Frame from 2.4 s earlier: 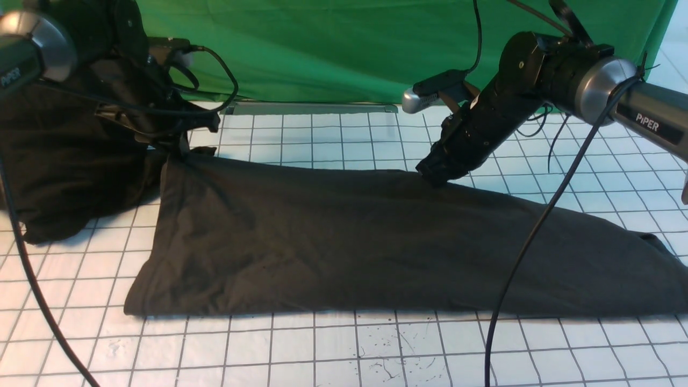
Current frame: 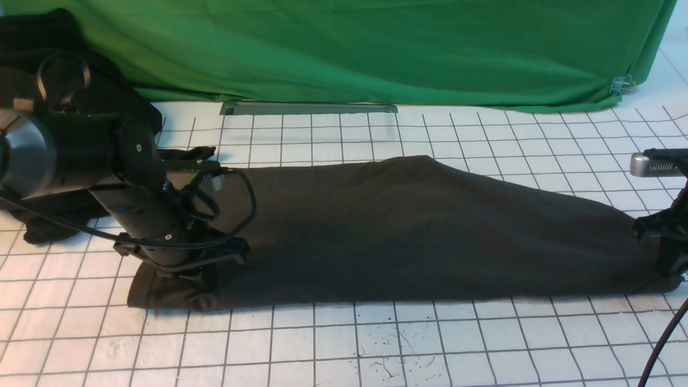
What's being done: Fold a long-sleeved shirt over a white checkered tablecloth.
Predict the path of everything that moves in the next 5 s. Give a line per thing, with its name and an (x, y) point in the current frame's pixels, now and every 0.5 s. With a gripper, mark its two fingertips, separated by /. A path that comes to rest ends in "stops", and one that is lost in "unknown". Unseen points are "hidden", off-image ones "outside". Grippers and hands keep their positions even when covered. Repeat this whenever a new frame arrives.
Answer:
dark gray long-sleeved shirt: (371, 236) (371, 236) (371, 236) (371, 236) (355, 229) (333, 226) (295, 235) stops
robot's left gripper: (209, 287)/(209, 287) (209, 286)/(209, 286) (197, 261)/(198, 261) (192, 259)/(192, 259) (162, 242)/(163, 242) (95, 232)/(96, 232) (107, 230)/(108, 230) (103, 232)/(103, 232) (199, 207)/(207, 206) (211, 238)/(240, 234) (177, 240)/(179, 240)
robot's right gripper: (666, 272)/(670, 272) (677, 252)/outside (631, 229)/(681, 230) (633, 257)/(640, 257) (637, 159)/(639, 159) (399, 129)/(401, 129) (239, 202)/(244, 202) (216, 182)/(251, 179) (391, 134)/(392, 133) (431, 184)/(432, 184) (430, 182)/(430, 182)

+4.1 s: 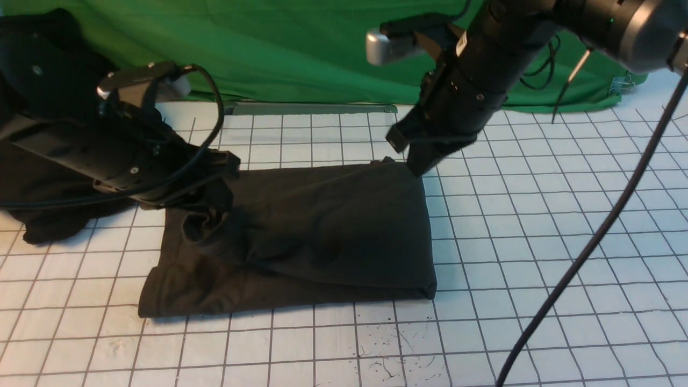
robot's left gripper: (208, 204)/(226, 203) (213, 243)/(227, 242) (173, 247)/(175, 247) (127, 252)/(158, 259) (149, 214)/(178, 217) (197, 260)/(198, 260) (177, 257)/(178, 257) (40, 126)/(41, 126) outside outside outside
robot's right gripper: (410, 162)/(410, 162) (431, 183)/(431, 183) (429, 181)/(430, 181) (428, 180)/(428, 179) (425, 175)/(426, 175) (405, 229)/(405, 229) (408, 255)/(409, 255) outside outside outside outside

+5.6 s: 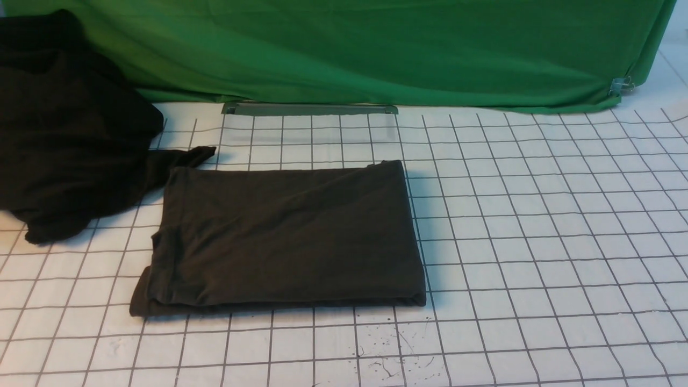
robot's left gripper: outside (14, 355)/(15, 355) stops

